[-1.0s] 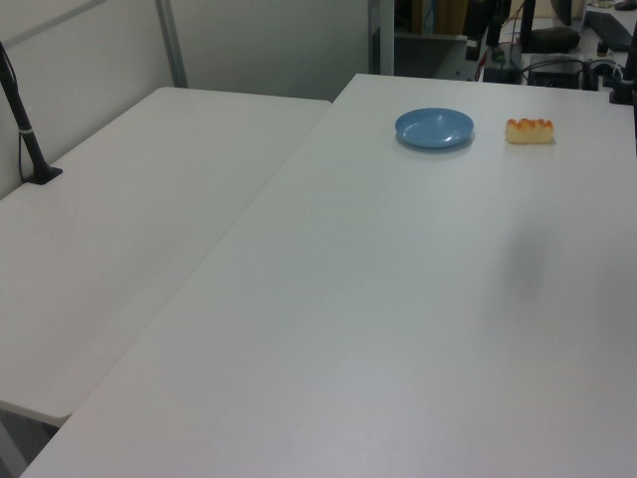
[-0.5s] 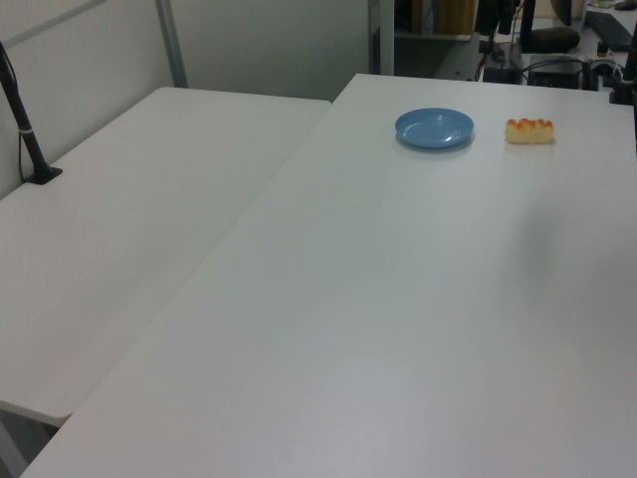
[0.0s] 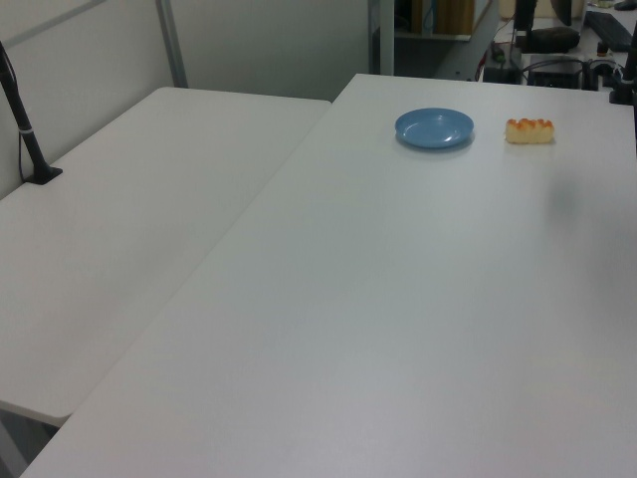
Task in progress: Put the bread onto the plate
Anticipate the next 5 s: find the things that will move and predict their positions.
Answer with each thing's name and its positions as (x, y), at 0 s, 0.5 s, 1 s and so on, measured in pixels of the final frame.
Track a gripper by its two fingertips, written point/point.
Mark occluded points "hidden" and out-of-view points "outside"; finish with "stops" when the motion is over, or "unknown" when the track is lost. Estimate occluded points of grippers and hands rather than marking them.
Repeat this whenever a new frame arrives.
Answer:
toasted bread roll: (530, 131) (530, 131) (530, 131) (530, 131) (528, 131) (513, 122) (462, 112) (433, 125) stops
gripper: (527, 28)/(520, 47) (546, 54)/(545, 73) (537, 95)/(537, 113) (534, 114)/(531, 129) (531, 123)/(529, 136) (517, 119)/(515, 125) (463, 110)/(458, 115) (436, 123)/(428, 128) (445, 94)/(426, 106) (468, 60)/(448, 67) (485, 49)/(458, 55)

